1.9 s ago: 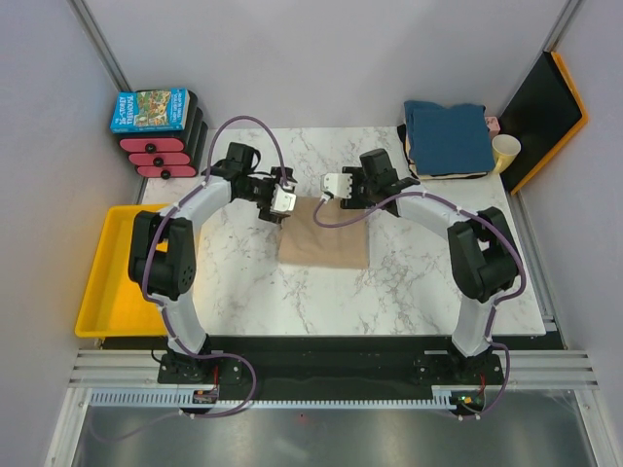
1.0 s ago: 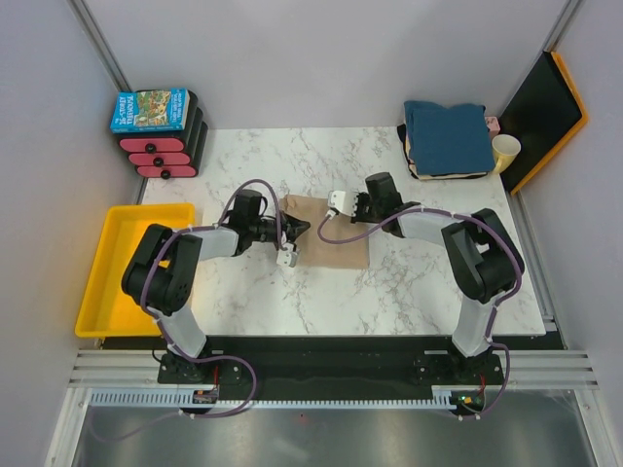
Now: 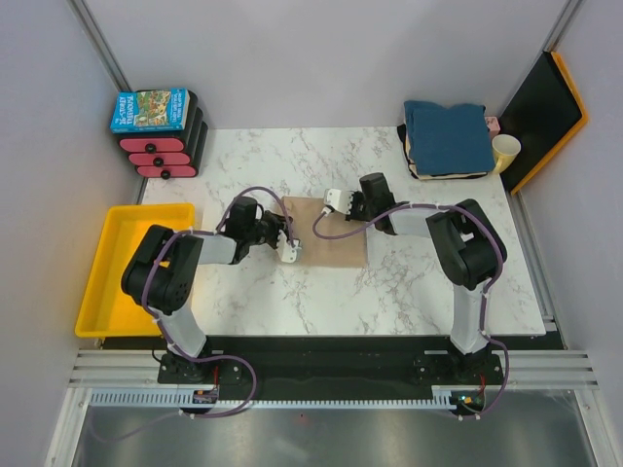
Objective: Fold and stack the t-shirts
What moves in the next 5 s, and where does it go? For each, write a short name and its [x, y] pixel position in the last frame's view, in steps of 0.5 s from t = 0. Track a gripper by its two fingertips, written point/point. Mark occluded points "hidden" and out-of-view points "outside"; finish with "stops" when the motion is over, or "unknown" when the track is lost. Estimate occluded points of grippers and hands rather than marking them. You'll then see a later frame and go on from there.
tan folded t-shirt: [323, 233] [322, 233] [315, 230] [305, 222] stops
robot's left gripper: [292, 218]/[292, 218] [306, 202]/[306, 202] [296, 206]/[296, 206] [283, 192]/[283, 192] [273, 189]/[273, 189] [263, 158]/[264, 164] [324, 182]/[318, 198] [318, 185]/[312, 197] [311, 182]/[307, 195] [296, 151]/[299, 167] [285, 210]/[289, 220]
robot's right gripper: [358, 205]/[358, 205] [357, 203]/[357, 203] [356, 203]/[356, 203] [352, 203]/[352, 203] [352, 203]/[352, 203] [364, 189]/[374, 176] [354, 218]/[362, 214] [349, 224]/[353, 224] [344, 225]/[349, 226] stops

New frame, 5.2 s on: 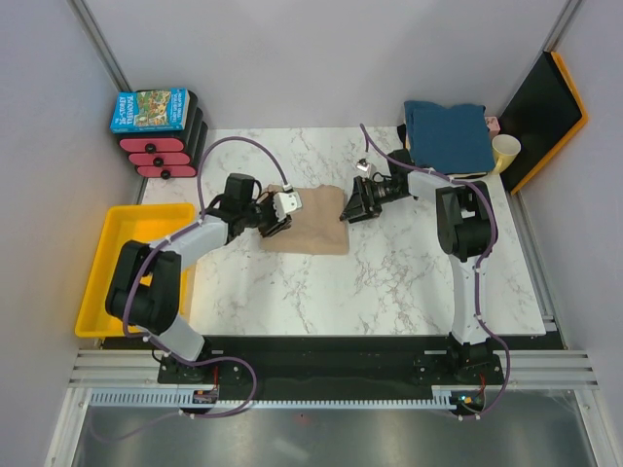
tan folded t-shirt: [306, 220] [306, 220] [306, 224] [304, 227] [318, 209] [340, 192] [367, 179] [382, 162] [398, 143] [426, 132] [436, 132]
robot's left gripper: [287, 216]/[290, 225] [289, 227]/[291, 236] [295, 234]/[296, 242] [303, 231]/[303, 240] [305, 225]/[305, 230] [304, 219]/[304, 223] [302, 219]/[303, 222] [300, 222]/[300, 224] [297, 221]/[297, 223] [295, 226]/[295, 227] [295, 227]/[295, 228]
robot's right gripper: [341, 219]/[349, 221] [327, 219]/[337, 220] [316, 223]/[326, 222] [319, 227]/[319, 227] [325, 210]/[325, 210] [357, 179]/[357, 179] [387, 162]/[387, 162] [401, 146]/[401, 146] [405, 125]/[405, 125] [451, 121]/[451, 121] [464, 121]/[464, 121]

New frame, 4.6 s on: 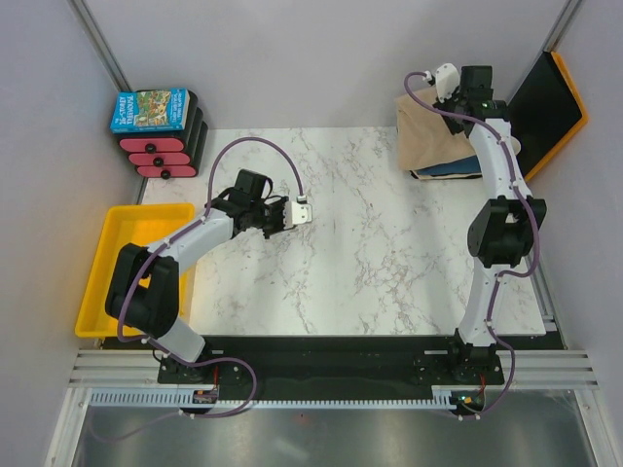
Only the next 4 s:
tan folded t-shirt: [434, 131] [437, 132] [441, 133] [444, 135] [448, 137] [453, 135] stops
robot's left gripper: [295, 226]/[295, 227] [295, 227]/[295, 228] [294, 228]/[294, 229] [294, 223]/[294, 227] [294, 223]/[294, 227] [291, 227]/[291, 228] [289, 227]/[289, 228] [278, 182]/[288, 209] [230, 133]/[263, 158]
robot's right gripper: [454, 122]/[454, 122] [466, 121]/[466, 121] [479, 129]/[479, 129] [473, 144]/[501, 127] [473, 129]/[501, 116] [446, 142]/[446, 142] [415, 158]/[415, 158] [400, 168]/[423, 148] [425, 151]/[463, 142]

